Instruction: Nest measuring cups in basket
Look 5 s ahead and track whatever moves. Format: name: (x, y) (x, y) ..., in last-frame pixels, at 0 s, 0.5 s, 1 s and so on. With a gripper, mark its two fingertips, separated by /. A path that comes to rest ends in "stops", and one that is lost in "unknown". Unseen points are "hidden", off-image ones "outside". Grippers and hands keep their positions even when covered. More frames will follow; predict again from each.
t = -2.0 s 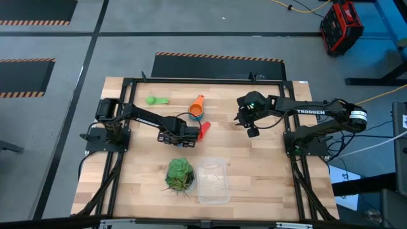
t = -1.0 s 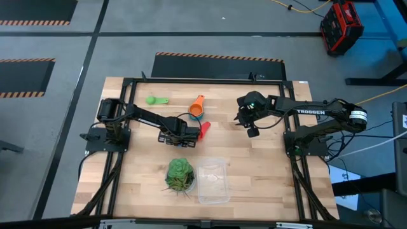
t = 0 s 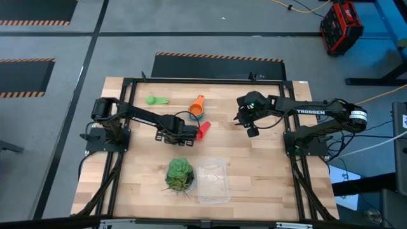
blue measuring cup: hidden (183, 121) (194, 116) (203, 114) (203, 114) (203, 114) (203, 114) (203, 114) (203, 114) (205, 114) (214, 104)
robot's left gripper: (175, 141)/(180, 142) (178, 137)/(183, 138) (188, 132)/(192, 134) (198, 131)/(200, 133) (198, 131)/(201, 133) (198, 131)/(201, 133) (198, 131)/(201, 133) (198, 131)/(201, 133) (198, 131)/(201, 133) (198, 131)/(201, 133) (198, 122)/(201, 125)
robot's right gripper: (235, 124)/(234, 120) (231, 122)/(230, 117) (219, 112)/(219, 106) (218, 106)/(218, 101) (217, 110)/(217, 105) (211, 110)/(212, 104) (209, 109)/(209, 105) (204, 108)/(204, 104) (203, 105)/(203, 104) (204, 103)/(204, 102) (214, 92)/(214, 92)

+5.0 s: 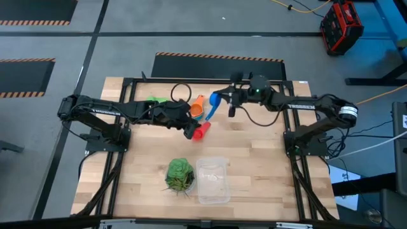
blue measuring cup: (214, 104) (221, 83) (218, 78) (215, 72) (211, 68) (207, 69) (207, 68) (207, 68) (207, 67) (206, 67) (204, 68)
robot's left gripper: (198, 122)/(201, 125) (192, 94)/(195, 100) (195, 82)/(198, 88) (204, 77)/(207, 83) (205, 76)/(208, 82) (204, 71)/(207, 77) (203, 69)/(206, 73) stops
robot's right gripper: (214, 92)/(214, 92) (224, 74)/(225, 74) (225, 63)/(225, 63) (225, 59)/(225, 58) (215, 60)/(215, 59) (211, 61)/(212, 61) (212, 61)/(212, 61) (212, 61)/(212, 60) (211, 63)/(213, 59) (207, 69)/(210, 63) (219, 76)/(222, 70)

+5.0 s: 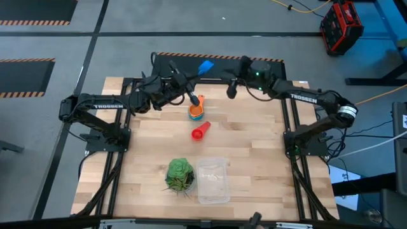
blue measuring cup: (204, 68) (201, 80) (197, 92) (196, 101) (197, 105) stops
robot's left gripper: (203, 72)/(203, 72) (205, 82)/(205, 82) (195, 82)/(195, 82) (197, 90)/(197, 90) (198, 92)/(198, 92) (198, 92)/(198, 92) (196, 94)/(196, 94) (196, 92)/(197, 92) (195, 90)/(197, 90) (194, 85)/(196, 85) (197, 78)/(198, 79)
robot's right gripper: (219, 76)/(222, 70) (229, 79)/(232, 73) (229, 79)/(232, 73) (229, 79)/(232, 74) (228, 81)/(231, 75) (228, 81)/(231, 76) (226, 85)/(228, 79) (226, 85)/(228, 79) (226, 85)/(228, 79) (226, 85)/(228, 79) (220, 96)/(221, 90)

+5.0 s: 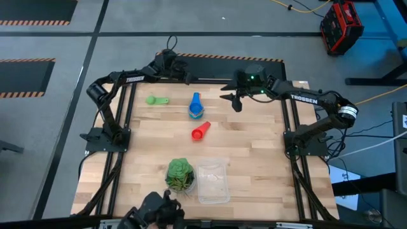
robot's left gripper: (197, 78)/(198, 79) (199, 77)/(200, 78) (205, 92)/(205, 95) (205, 98)/(205, 100) (205, 98)/(205, 101) (205, 99)/(205, 101) (204, 100)/(205, 102) (204, 100)/(205, 102) (204, 99)/(205, 102) (189, 115)/(191, 116) (188, 123)/(190, 125)
robot's right gripper: (220, 96)/(221, 90) (216, 110)/(215, 103) (210, 132)/(208, 125) (207, 133)/(204, 127) (206, 130)/(203, 124) (205, 130)/(203, 125) (202, 127)/(200, 122) (201, 128)/(199, 124) (201, 129)/(199, 125) (201, 129)/(199, 125) (205, 123)/(203, 119)

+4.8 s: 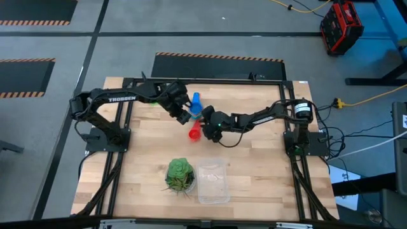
red measuring cup: (195, 132) (196, 132) (196, 132) (197, 133) (199, 136) (200, 137) (201, 138) stops
robot's left gripper: (186, 119)/(188, 121) (191, 128)/(193, 129) (194, 124)/(196, 125) (195, 127)/(198, 128) (198, 132)/(200, 134) (200, 133)/(202, 134) (201, 133)/(203, 134) (201, 133)/(203, 134) (201, 134)/(203, 135) stops
robot's right gripper: (201, 125)/(199, 121) (214, 124)/(212, 119) (222, 118)/(220, 114) (222, 118)/(220, 113) (222, 118)/(220, 114) (219, 132)/(217, 128) (215, 133)/(213, 128) (210, 134)/(208, 130) (209, 131)/(207, 127) stops

